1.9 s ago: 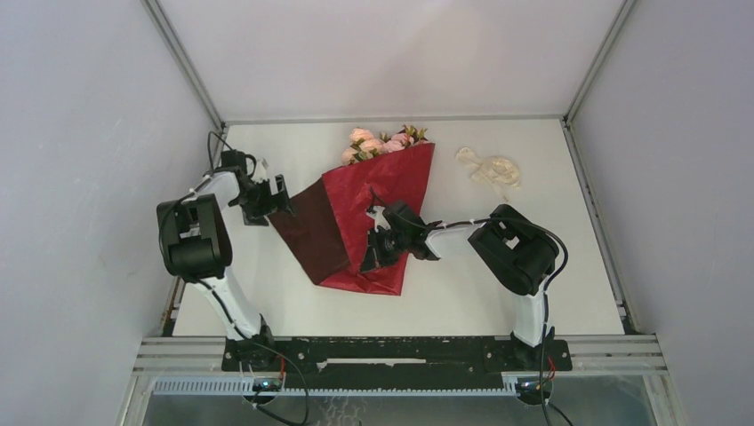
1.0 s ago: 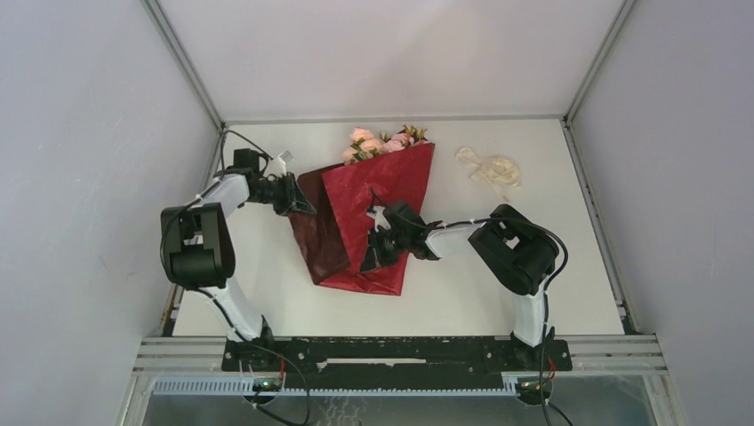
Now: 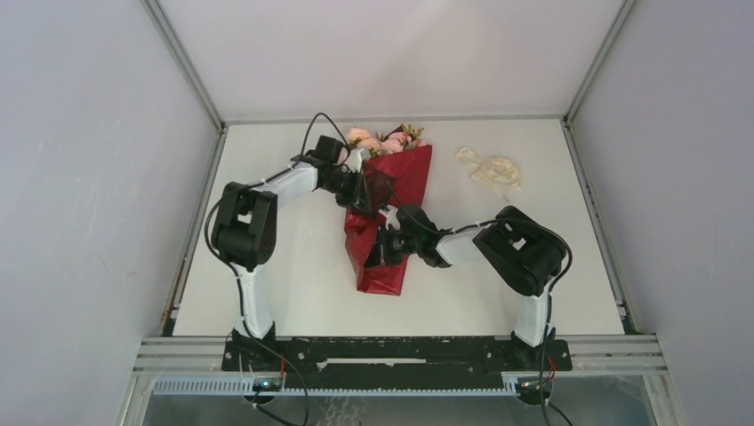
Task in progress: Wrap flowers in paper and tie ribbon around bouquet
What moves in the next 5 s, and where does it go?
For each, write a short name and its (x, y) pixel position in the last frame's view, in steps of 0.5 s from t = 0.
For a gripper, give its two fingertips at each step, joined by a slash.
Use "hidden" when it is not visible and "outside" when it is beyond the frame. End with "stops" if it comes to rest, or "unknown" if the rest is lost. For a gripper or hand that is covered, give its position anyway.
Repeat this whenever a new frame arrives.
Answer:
robot's left gripper: (372, 212)/(372, 212) (372, 217)/(372, 217) (381, 212)/(381, 212) (403, 199)/(403, 199) (399, 214)/(399, 214) (399, 211)/(399, 211) (393, 207)/(404, 210) (381, 190)/(387, 197) (393, 243)/(396, 261) (393, 258)/(393, 278) (394, 259)/(393, 279)
robot's right gripper: (361, 265)/(361, 265) (392, 236)/(397, 238) (404, 238)/(404, 238) (397, 238)/(397, 238) (400, 230)/(401, 230) (401, 221)/(410, 222) (401, 231)/(401, 231) (403, 234)/(403, 234) (405, 236)/(405, 236) (413, 233)/(413, 233) (441, 218)/(442, 218)

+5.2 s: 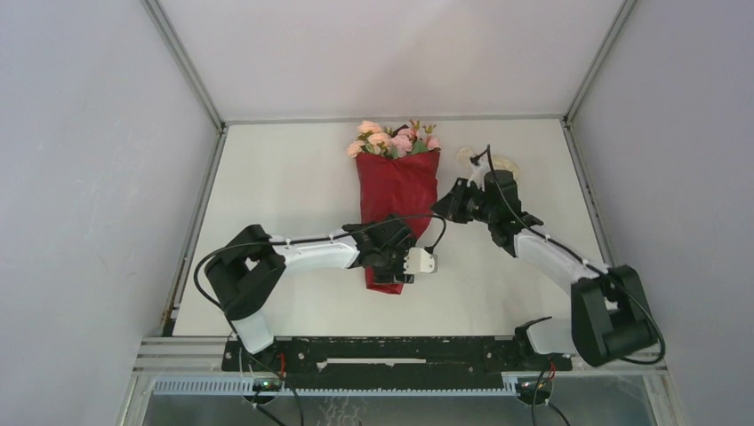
red wrapping paper: (395, 213) (395, 215) (396, 220) (393, 226) (391, 233) (387, 240) stops
bunch of pink flowers: (394, 168) (394, 169) (395, 174) (391, 180) (387, 187) (384, 193) stops
robot's left gripper: (394, 259)/(393, 280) (394, 260)/(393, 281) (395, 295)/(389, 316) (392, 242)/(392, 245) (387, 266)/(387, 270) (384, 285)/(381, 302) (381, 297)/(377, 315) (399, 279)/(396, 300) (414, 262)/(415, 281) (417, 269)/(418, 287) (417, 271)/(418, 284)
robot's right gripper: (431, 208)/(432, 208) (418, 202)/(418, 202) (422, 202)/(422, 202) (422, 205)/(422, 205) (421, 206)/(421, 206) (419, 208)/(419, 208) (417, 209)/(417, 209) (417, 209)/(417, 209) (422, 204)/(422, 204) (478, 159)/(487, 161) (483, 178)/(496, 178)

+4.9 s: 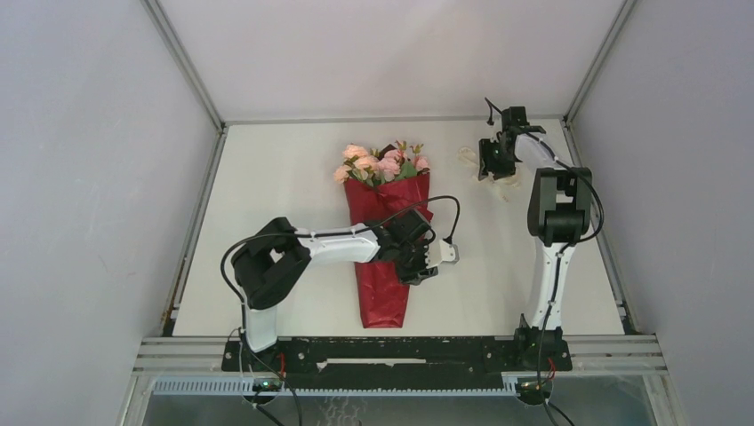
cream ribbon: (492, 169) (494, 172) (498, 175) (489, 192) (475, 212) (471, 220) (471, 220) (471, 220) (470, 222) (468, 225) (465, 231)
robot's left gripper: (417, 271)/(418, 284) (418, 271)/(419, 283) (419, 271)/(420, 282) (419, 271)/(420, 282) (419, 271)/(420, 281) (419, 271)/(420, 281) (420, 271)/(421, 281) (420, 271)/(421, 281) (425, 270)/(434, 295) (456, 262)/(465, 274) (425, 291)/(425, 291)
robot's right gripper: (483, 178)/(496, 178) (491, 185)/(491, 185) (567, 125)/(567, 125) (459, 242)/(459, 242) (447, 221)/(471, 231) (411, 204)/(433, 211) (399, 212)/(410, 217) (402, 224)/(402, 224) (404, 218)/(404, 218) stops

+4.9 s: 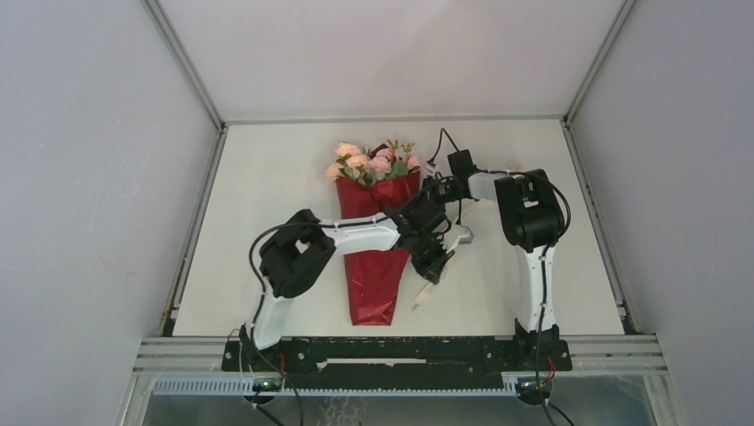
red wrapping paper: (377, 241) (378, 238) (384, 231) (384, 223) (382, 225) (380, 231) (374, 239) stops
bunch of pink flowers: (375, 193) (375, 191) (378, 184) (379, 177) (379, 180) (379, 184) stops
cream ribbon: (467, 228) (451, 248) (432, 262) (420, 262) (408, 258) (401, 248) (404, 242) (408, 246) (412, 254) stops
robot's left gripper: (439, 283)/(439, 283) (351, 329)/(351, 329) (307, 322)/(307, 322) (287, 289)/(287, 289) (279, 236)/(279, 236) (278, 169)/(278, 169) (273, 111)/(273, 111) (350, 158)/(350, 158) (397, 241)/(397, 241) (398, 247)/(398, 247) (398, 247)/(398, 247)
robot's right gripper: (407, 216)/(407, 216) (407, 208)/(407, 208) (409, 192)/(409, 192) (407, 185)/(407, 185) (404, 185)/(404, 185) (405, 195)/(405, 195) (403, 204)/(403, 204) (405, 211)/(405, 211) (403, 206)/(422, 215) (471, 165)/(501, 171) (466, 228)/(485, 236)

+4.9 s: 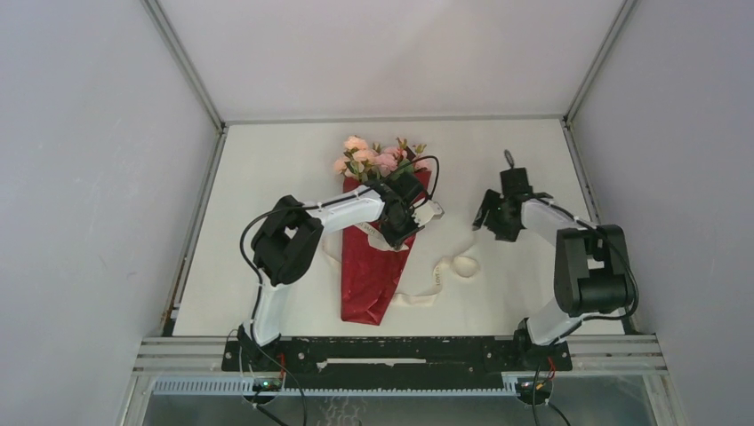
cream ribbon: (412, 254) (409, 256) (409, 257) (409, 257) (415, 254) (428, 237) (393, 248) (385, 246) stops
robot's left gripper: (398, 247)/(398, 247) (398, 247)/(398, 247) (397, 247)/(397, 247) (398, 247)/(398, 247) (397, 247)/(397, 247) (397, 246)/(397, 246) (387, 229)/(387, 229) (365, 199)/(365, 199) (339, 232)/(339, 232) (384, 207)/(384, 207) (372, 207)/(372, 207)
robot's right gripper: (476, 227)/(496, 236) (491, 221)/(491, 221) (468, 186)/(488, 190) (454, 240)/(472, 242) (476, 227)/(476, 227) (524, 141)/(524, 141) (417, 214)/(417, 214) (379, 234)/(379, 234) (355, 195)/(355, 195) (368, 210)/(372, 210) (383, 201)/(390, 202)

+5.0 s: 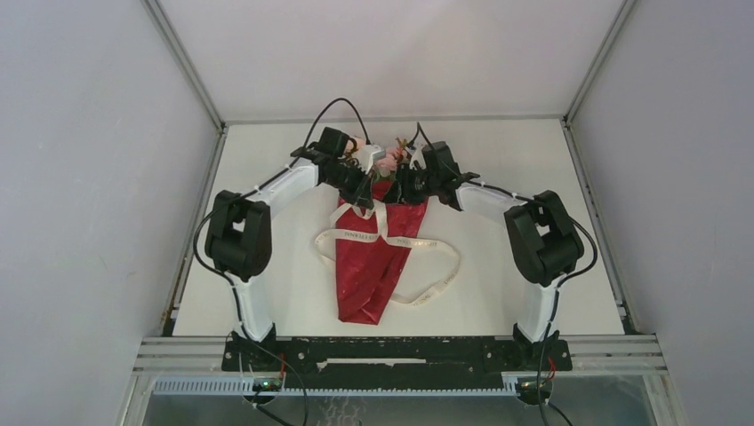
red wrapping paper: (375, 242) (375, 242) (375, 242) (386, 237) stops
cream ribbon: (386, 247) (386, 247) (386, 247) (400, 241) (405, 238) (405, 239) (405, 240) (405, 240) (405, 240) (400, 238) (391, 237)
robot's left gripper: (372, 207)/(372, 207) (371, 211)/(371, 211) (371, 211)/(371, 211) (387, 199)/(387, 199) (380, 147)/(396, 166) (360, 175)/(369, 190) (369, 197)/(376, 212) (373, 201)/(379, 211) (374, 207)/(376, 211) (363, 196)/(363, 196) (327, 225)/(330, 239)
robot's right gripper: (384, 201)/(390, 202) (399, 203)/(414, 205) (407, 208)/(407, 208) (427, 206)/(427, 206) (426, 207)/(426, 207) (424, 208)/(424, 208) stops

